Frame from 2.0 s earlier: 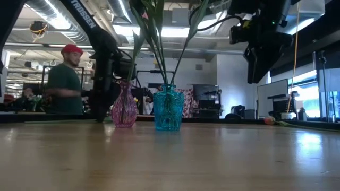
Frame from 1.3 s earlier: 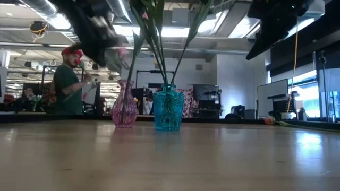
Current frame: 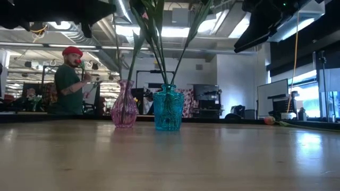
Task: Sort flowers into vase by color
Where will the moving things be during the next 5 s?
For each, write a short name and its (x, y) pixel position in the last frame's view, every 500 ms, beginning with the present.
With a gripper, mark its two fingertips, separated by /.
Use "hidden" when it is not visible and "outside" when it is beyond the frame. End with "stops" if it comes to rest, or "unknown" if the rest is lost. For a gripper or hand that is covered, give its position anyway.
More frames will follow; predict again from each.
pink tulip: (115, 25) (120, 40) (125, 54) (127, 59) stops
peach-pink tulip: (296, 125) (296, 125) (296, 125) (296, 125) (296, 125) (296, 125) (296, 125) (300, 126) (306, 126) stops
robot's left gripper: (114, 6)/(114, 6) (123, 18)/(123, 18) (124, 40)/(124, 37) (111, 36)/(111, 31) (102, 7)/outside outside (79, 12)/(67, 1) (58, 5)/outside (59, 4)/outside (64, 4)/outside (67, 6)/outside
robot's right gripper: (235, 47)/(235, 52) (236, 48)/(236, 53) (236, 48)/(236, 54) (234, 68)/(242, 74) (259, 115)/(271, 113) (266, 117)/(272, 115) (278, 123)/(283, 120) (285, 125)/(289, 123) (293, 128)/(293, 128) (300, 119)/(306, 115) (303, 133)/(310, 131)

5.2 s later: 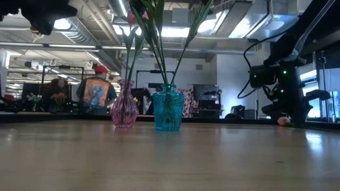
peach-pink tulip: (307, 126) (231, 77) (198, 34) (182, 28) (162, 27) (154, 29) (146, 37) (142, 45) (138, 53) stops
robot's left gripper: (74, 10)/outside outside (105, 12)/(103, 2) (110, 19)/(109, 11) (109, 26)/(109, 19) (109, 23)/(110, 16) (109, 23)/(110, 16) (110, 9)/outside stops
robot's right gripper: (303, 132)/(304, 132) (225, 72)/(225, 72) (198, 29)/(198, 29) (186, 18)/(186, 18) (170, 3)/(170, 3) outside (155, 5)/(155, 5) (148, 21)/(148, 22) (144, 31)/(144, 32) (143, 25)/(144, 33) (147, 17)/(148, 28)

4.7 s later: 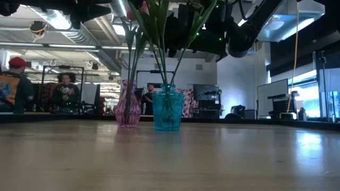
long-stemmed leafy flower: (189, 42) (189, 43) (192, 46) (176, 45) (163, 42) stops
robot's left gripper: (110, 9)/outside (110, 9)/outside (106, 6)/outside (84, 5)/outside (84, 34)/(72, 24) (81, 37)/(69, 28) (81, 40)/(69, 32) stops
robot's right gripper: (144, 24)/(144, 34) (150, 12)/(152, 22) outside/(176, 10) (233, 16)/(232, 23) (260, 27)/(257, 34) (264, 53)/(260, 59) (262, 58)/(258, 64) stops

